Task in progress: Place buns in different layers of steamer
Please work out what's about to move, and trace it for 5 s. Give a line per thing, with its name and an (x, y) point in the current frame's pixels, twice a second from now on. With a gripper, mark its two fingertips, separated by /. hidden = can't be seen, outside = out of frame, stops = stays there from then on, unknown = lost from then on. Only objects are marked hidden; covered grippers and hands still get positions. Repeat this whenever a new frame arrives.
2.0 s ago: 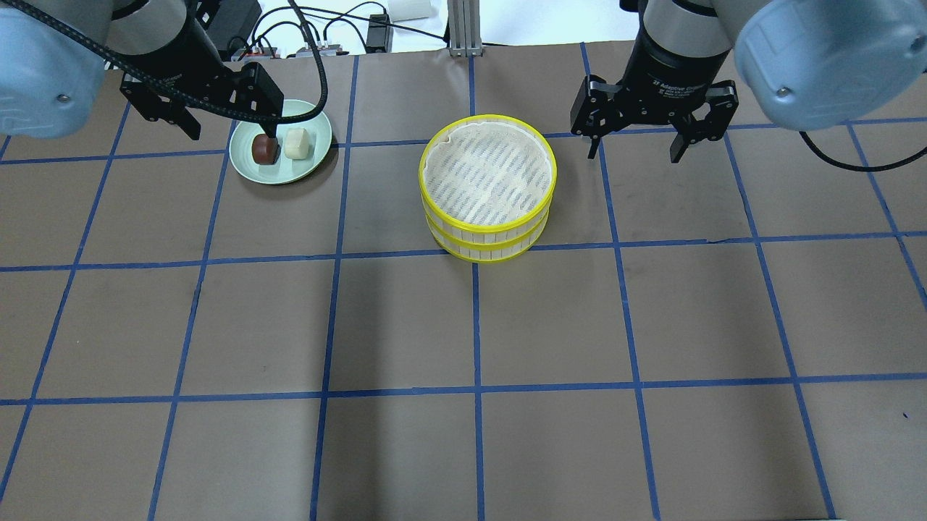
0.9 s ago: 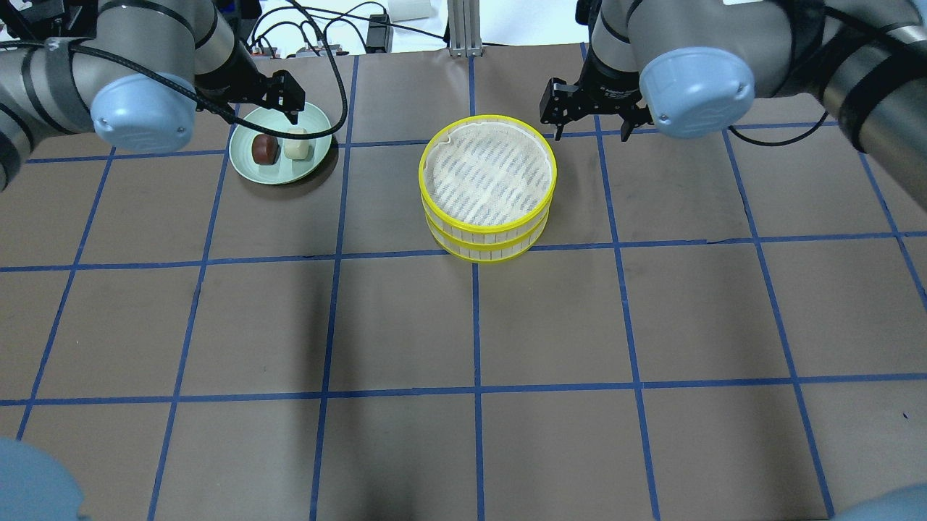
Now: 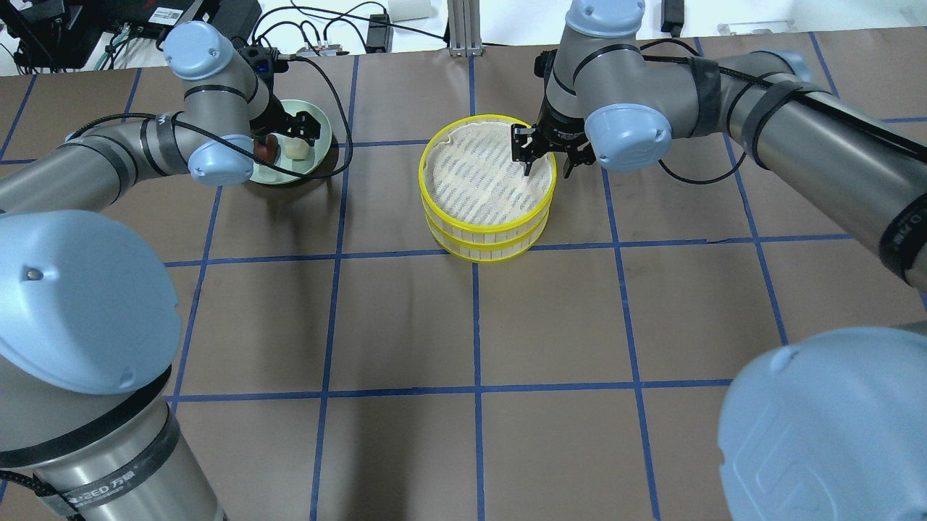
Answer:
yellow-rimmed steamer tier with cloth liner: (488, 179) (489, 169) (494, 159) (586, 149) (631, 155) (635, 156) (639, 157) (642, 158) (642, 158) (641, 158) (632, 159)
white bun: (297, 145) (297, 145) (297, 145) (297, 145) (301, 144) (344, 141) (387, 137) (437, 147) (479, 168) (497, 178) (503, 184)
robot's left gripper: (268, 141)/(313, 142) (276, 132)/(319, 133) (278, 138)/(319, 139) (282, 139)/(316, 140) (294, 144)/(307, 144) (294, 128)/(300, 128) (355, 110)/(360, 109) (442, 145)/(447, 143) (475, 177)/(481, 174) (463, 185)/(502, 161) (410, 153)/(460, 139)
robot's right gripper: (527, 170)/(565, 172) (544, 173)/(555, 173) (560, 157)/(566, 157) (660, 140)/(667, 141) (713, 142)/(719, 142) stops

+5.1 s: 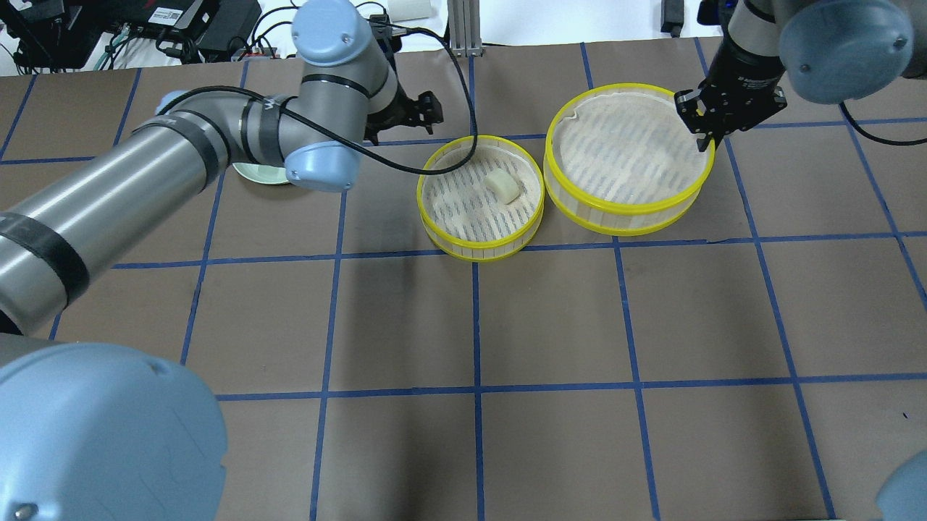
yellow-rimmed steamer tier with cloth liner: (629, 159) (553, 159) (485, 164) (478, 170) (480, 174) stops
brown bun: hidden (265, 149) (265, 149) (265, 149) (265, 149) (265, 147) (273, 132) (327, 118) (400, 125) (462, 150) (471, 168)
robot's left gripper: (384, 142)/(433, 130) (273, 115)/(323, 110) (224, 130)/(272, 130) (242, 152)/(287, 151) (254, 160)/(293, 159) (268, 155)/(280, 155) (266, 139)/(275, 139) (302, 119)/(309, 118) (406, 129)/(412, 127) (481, 165)/(487, 162) (473, 171)/(506, 157)
robot's right gripper: (702, 146)/(709, 146) (624, 153)/(630, 153) (551, 167)/(557, 168) (543, 175)/(548, 176) (545, 177)/(550, 178) (544, 178)/(549, 179) (541, 179)/(551, 180) (535, 165)/(572, 171) (584, 147)/(642, 151) (596, 149)/(668, 150) (597, 154)/(668, 148)

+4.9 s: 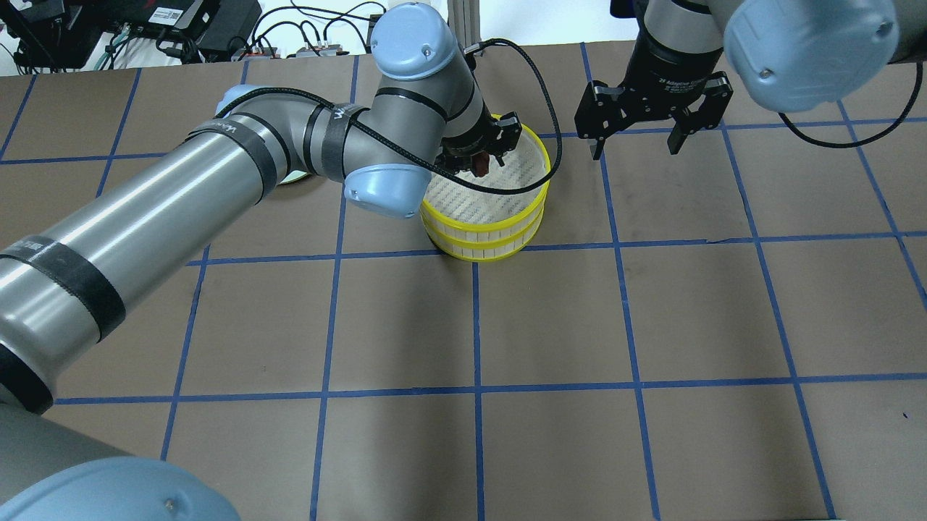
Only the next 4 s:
brown bun: (478, 162) (452, 184) stops
robot's left gripper: (483, 169)/(497, 163) (461, 168)/(513, 147) (381, 134)/(433, 123) (251, 122)/(311, 114) (201, 148)/(271, 142) (206, 185)/(278, 176) stops

